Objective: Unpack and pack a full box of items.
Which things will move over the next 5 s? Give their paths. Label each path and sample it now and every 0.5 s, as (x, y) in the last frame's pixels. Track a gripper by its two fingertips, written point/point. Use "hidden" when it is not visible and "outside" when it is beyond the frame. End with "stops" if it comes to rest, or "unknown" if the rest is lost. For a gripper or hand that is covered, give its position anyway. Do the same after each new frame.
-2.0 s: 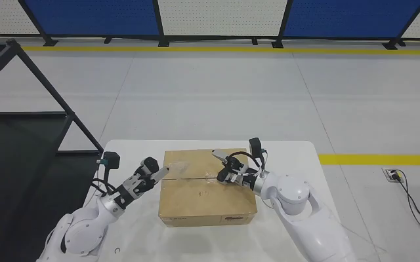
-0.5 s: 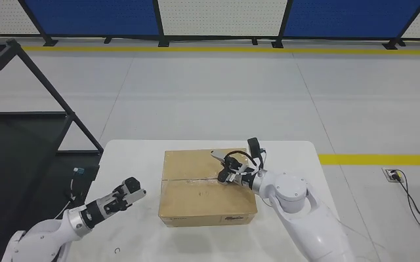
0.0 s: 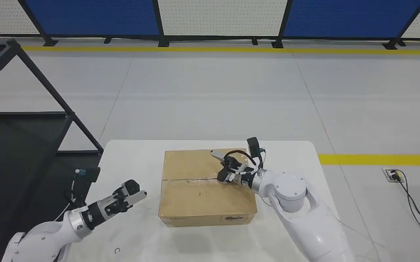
clear tape strip: (190, 182) (188, 185) (188, 184) (188, 182) (189, 181) (189, 180) (189, 179) (190, 178) (195, 178) stops
robot's left gripper: (136, 185)/(145, 194) (131, 201)/(141, 217) (143, 202)/(148, 207) (145, 201)/(145, 201) (133, 187)/(133, 187) (135, 180)/(136, 180) (120, 176)/(128, 170) (131, 170)/(121, 178) (153, 172)/(146, 169) (154, 173)/(144, 164) (156, 179)/(152, 166)
robot's right gripper: (211, 150)/(221, 174) (211, 151)/(221, 176) (211, 151)/(220, 176) (212, 150)/(221, 176) (213, 150)/(222, 175) (213, 152)/(223, 177) (214, 153)/(223, 178) (214, 150)/(220, 173) (209, 154)/(215, 176) (201, 151)/(209, 174) (198, 151)/(206, 174)

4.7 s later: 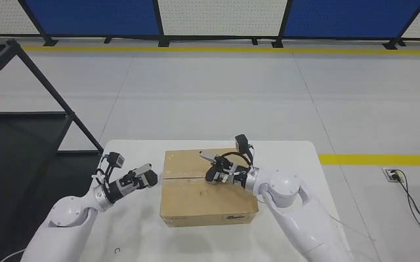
robot's left gripper: (156, 176)/(149, 165) (158, 181)/(155, 167) (162, 182)/(159, 167) (137, 172)/(119, 164) (117, 164)/(76, 168) (110, 154)/(62, 153) stops
robot's right gripper: (201, 151)/(208, 173) (204, 147)/(208, 169) (210, 150)/(214, 172) (208, 151)/(213, 173) (174, 146)/(185, 172) (162, 154)/(175, 180) (149, 154)/(165, 178) (157, 154)/(172, 178) (170, 154)/(182, 178) (190, 157)/(199, 181) (211, 153)/(217, 179)

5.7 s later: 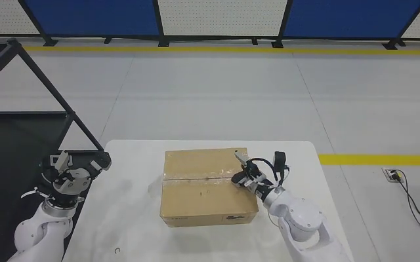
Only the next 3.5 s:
robot's left gripper: (109, 154)/(62, 153) (129, 172)/(106, 160) (139, 178)/(137, 172) (155, 182)/(155, 182) (163, 182)/(163, 182) (167, 182)/(167, 182) (159, 176)/(159, 176) (134, 165)/(131, 162)
robot's right gripper: (237, 150)/(236, 176) (242, 148)/(233, 169) (241, 148)/(232, 169) (242, 148)/(233, 169) (244, 148)/(235, 169) (245, 148)/(235, 169) (246, 147)/(236, 168) (263, 142)/(247, 161)

